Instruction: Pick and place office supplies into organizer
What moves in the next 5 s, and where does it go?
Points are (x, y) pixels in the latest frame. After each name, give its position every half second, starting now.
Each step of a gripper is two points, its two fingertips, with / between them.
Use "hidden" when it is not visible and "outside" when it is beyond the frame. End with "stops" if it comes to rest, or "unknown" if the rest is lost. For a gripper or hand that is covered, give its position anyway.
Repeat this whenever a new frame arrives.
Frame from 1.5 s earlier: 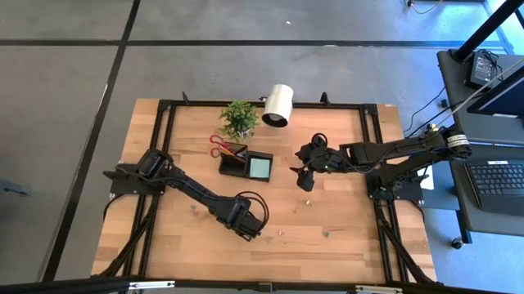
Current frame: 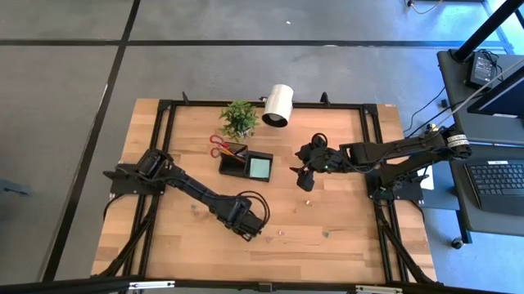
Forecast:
robot's left gripper: (233, 223)/(237, 226) (234, 219)/(237, 222) (231, 182)/(231, 186) (235, 169)/(235, 173) (234, 163)/(234, 167) (233, 164)/(233, 168) (233, 163)/(233, 169) (229, 171)/(229, 178) (220, 193)/(219, 200) (217, 199)/(216, 206) (218, 198)/(216, 205)
robot's right gripper: (290, 169)/(295, 155) (290, 168)/(295, 155) (289, 168)/(295, 155) (286, 162)/(292, 149) (286, 157)/(292, 145) stops

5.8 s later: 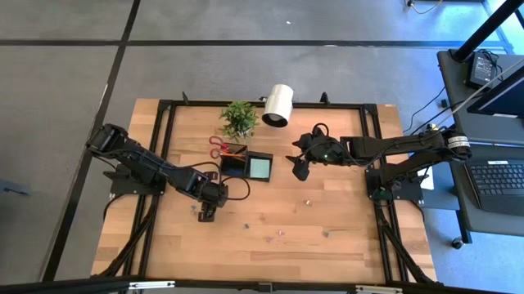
robot's left gripper: (218, 198)/(218, 205) (219, 194)/(218, 205) (217, 194)/(217, 204) (217, 195)/(216, 205) (218, 196)/(217, 206) (215, 197)/(214, 207) (215, 198)/(214, 207) (215, 198)/(214, 205) (215, 199)/(214, 203) (214, 200)/(213, 202) (221, 174)/(221, 177)

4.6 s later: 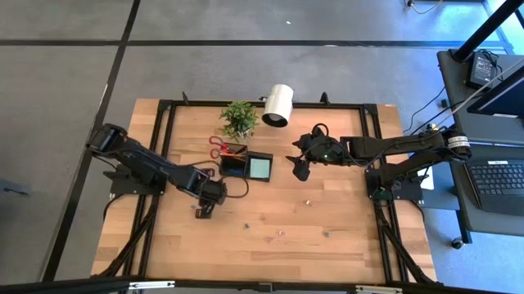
robot's left gripper: (214, 196)/(214, 199) (222, 171)/(222, 173) (226, 167)/(227, 170) (226, 167)/(226, 171) (215, 185)/(214, 192) (195, 196)/(199, 202) (186, 199)/(192, 203) (188, 204)/(194, 209) (189, 206)/(194, 210) (185, 206)/(190, 211) (186, 205)/(190, 211)

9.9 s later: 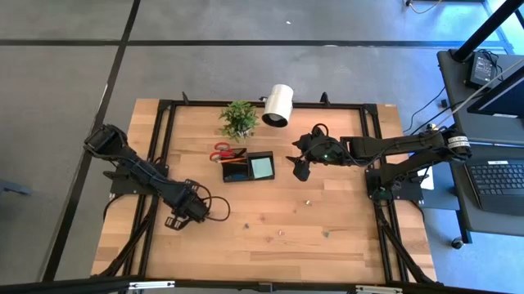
robot's left gripper: (188, 207)/(186, 211) (190, 205)/(189, 208) (223, 182)/(223, 186) (231, 171)/(231, 174) (231, 170)/(232, 175) (229, 182)/(230, 188) (211, 207)/(214, 212) (183, 215)/(191, 217) (184, 216)/(193, 217) stops

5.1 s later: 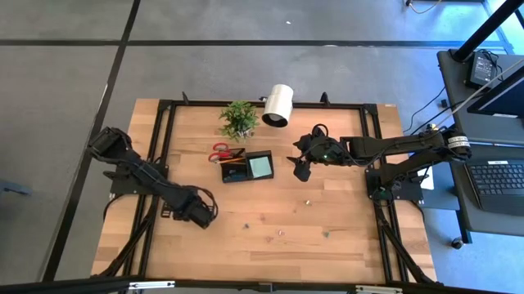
blue binder clip: (232, 172) (232, 172) (232, 172) (232, 172) (232, 172) hidden hidden (242, 180) stops
robot's left gripper: (188, 218)/(196, 218) (190, 218)/(195, 218) (192, 217)/(196, 217) (210, 204)/(213, 205) (226, 180)/(229, 182) (229, 172)/(232, 174) (233, 179)/(236, 183) (241, 198)/(243, 204) (238, 217)/(237, 223) (244, 234)/(241, 242) (243, 218)/(242, 229)

